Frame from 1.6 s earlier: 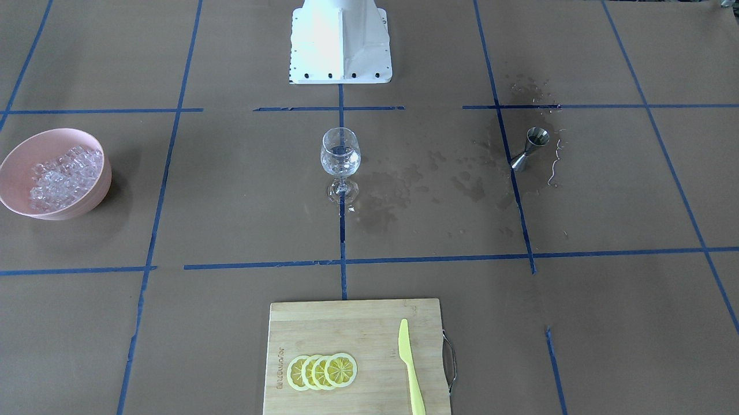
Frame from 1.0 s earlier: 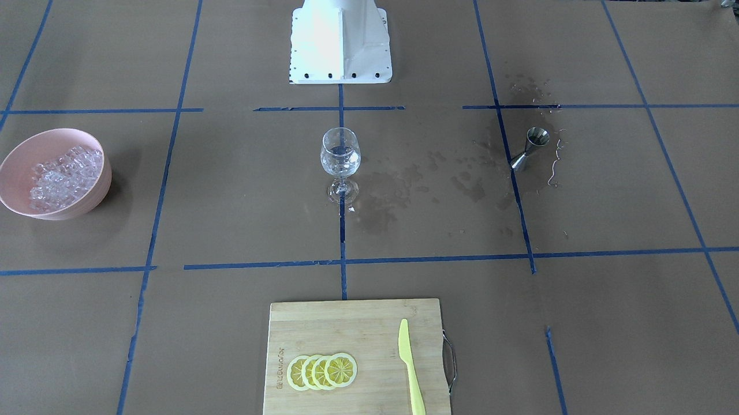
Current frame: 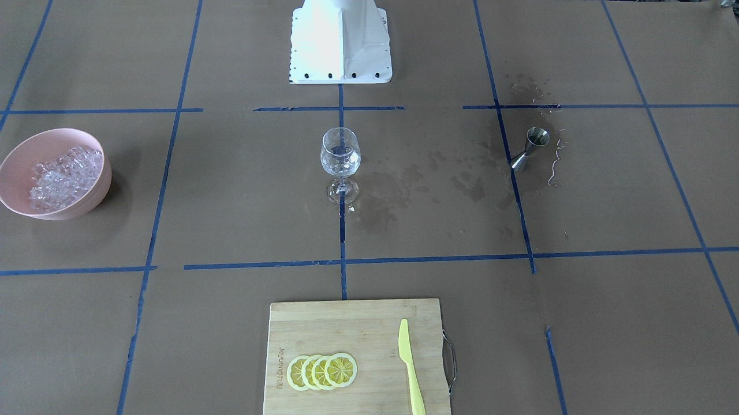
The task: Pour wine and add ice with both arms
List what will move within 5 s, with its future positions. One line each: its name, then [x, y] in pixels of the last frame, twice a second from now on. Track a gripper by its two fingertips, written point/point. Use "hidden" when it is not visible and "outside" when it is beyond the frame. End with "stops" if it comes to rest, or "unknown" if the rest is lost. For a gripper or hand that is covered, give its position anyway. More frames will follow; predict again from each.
robot's left gripper: outside outside outside [719, 187]/[665, 165] [650, 174]/[602, 156] [593, 162]/[550, 149] [564, 147]/[523, 138] [559, 147]/[519, 139] [552, 152]/[514, 144] [544, 160]/[507, 154] [539, 162]/[511, 158]

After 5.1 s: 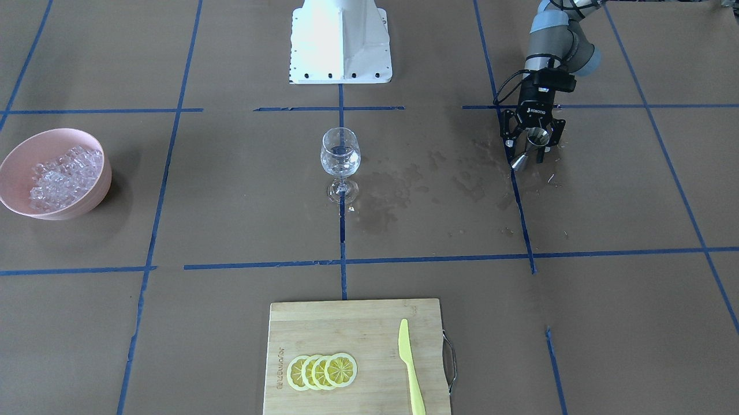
steel jigger: [530, 149] [530, 149] [530, 149] [530, 149] [531, 148] [531, 147] [535, 145] [541, 139] [535, 123] [497, 102] [467, 107]
robot's left gripper: [538, 163]/[513, 158] [537, 163]/[518, 160] [535, 161]/[516, 158] [535, 159]/[516, 156] [536, 159]/[520, 156] [535, 158]/[520, 156] [532, 157]/[523, 155] [545, 151]/[536, 149] [539, 136]/[529, 134] [489, 109]/[480, 104] [453, 110]/[446, 104]

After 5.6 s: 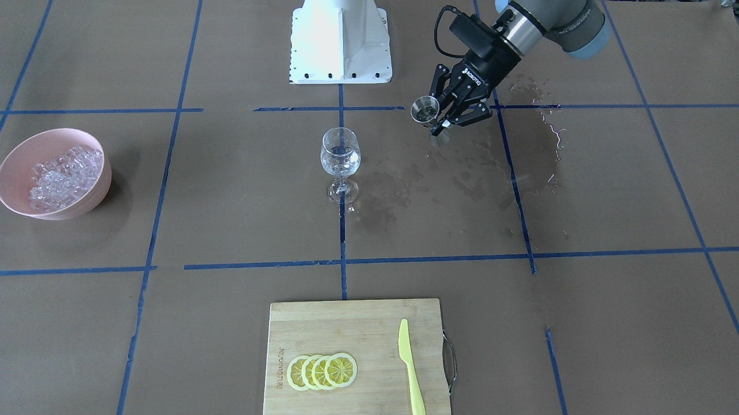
steel jigger: [430, 114] [405, 114] [381, 113] [369, 114] [366, 113] [366, 112] [365, 113] [364, 114] [364, 112] stops
robot's left gripper: [432, 136]/[426, 129] [407, 134]/[400, 127] [389, 128]/[382, 121] [376, 127]/[370, 121] [372, 123]/[366, 117] [375, 125]/[368, 119] [376, 124]/[369, 118] [374, 123]/[367, 118] [375, 119]/[368, 114] stops

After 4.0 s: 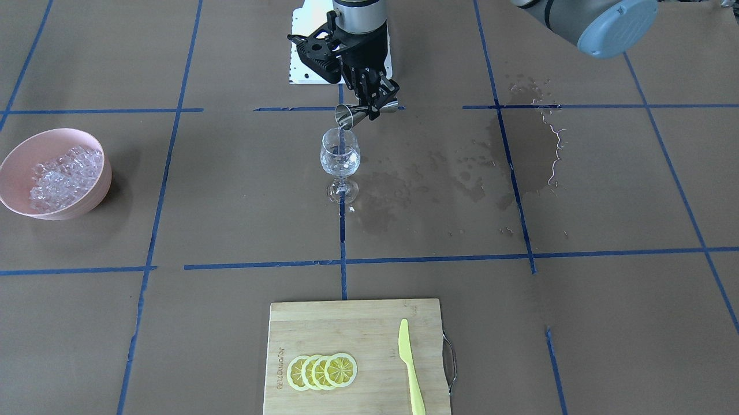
steel jigger: [364, 112] [363, 110] [361, 107] [360, 105] [360, 105] [385, 105] [414, 106] [450, 108] [498, 112] [535, 126] [562, 151]
robot's left gripper: [375, 120]/[368, 114] [371, 117]/[364, 112] [373, 116]/[366, 111] [373, 113]/[366, 108] [372, 112]/[366, 108] [381, 110]/[374, 105] [412, 112]/[404, 107] [458, 115]/[448, 110] [495, 126]/[483, 122] [559, 139]/[546, 137] [577, 168]/[566, 167]

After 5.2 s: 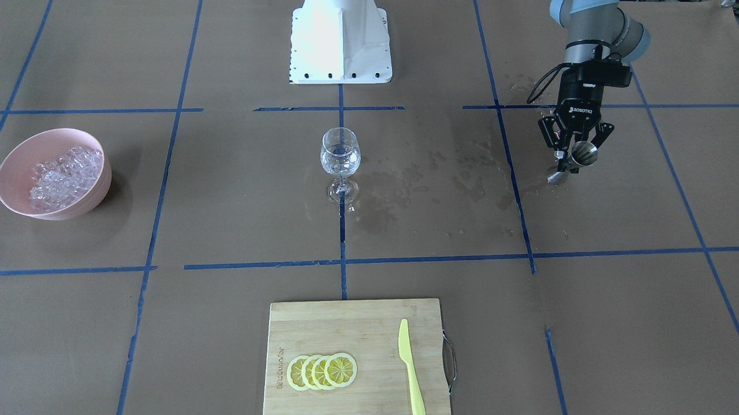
steel jigger: [574, 161] [563, 160] [552, 159] [543, 158] [539, 157] [537, 156] stops
robot's left gripper: [574, 173]/[563, 172] [558, 173]/[549, 172] [548, 170]/[539, 169] [543, 167]/[534, 166] [539, 167]/[530, 166] [537, 167]/[528, 165] [538, 166]/[527, 165] [540, 166]/[525, 164] [554, 161]/[528, 158] [569, 155]/[531, 149] [573, 145]/[532, 135]

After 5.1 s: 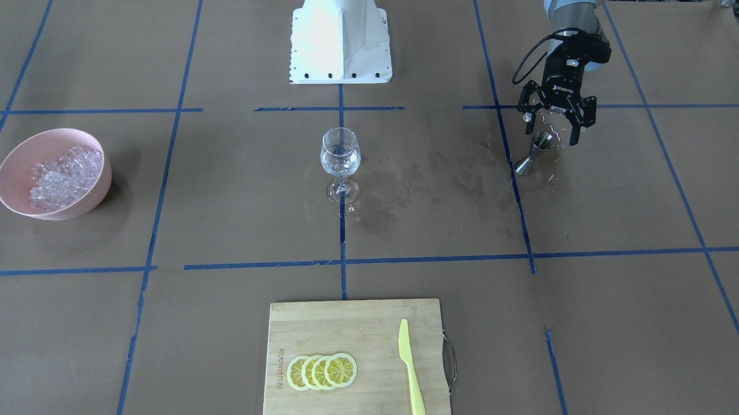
robot's left gripper: [573, 144]/[531, 135] [603, 169]/[556, 159] [675, 197]/[620, 187] outside/[716, 186] outside outside outside stops
robot's right gripper: outside outside outside outside outside outside outside [26, 167]/outside [58, 175]/[13, 182] [68, 182]/[33, 188] [73, 182]/[39, 188]

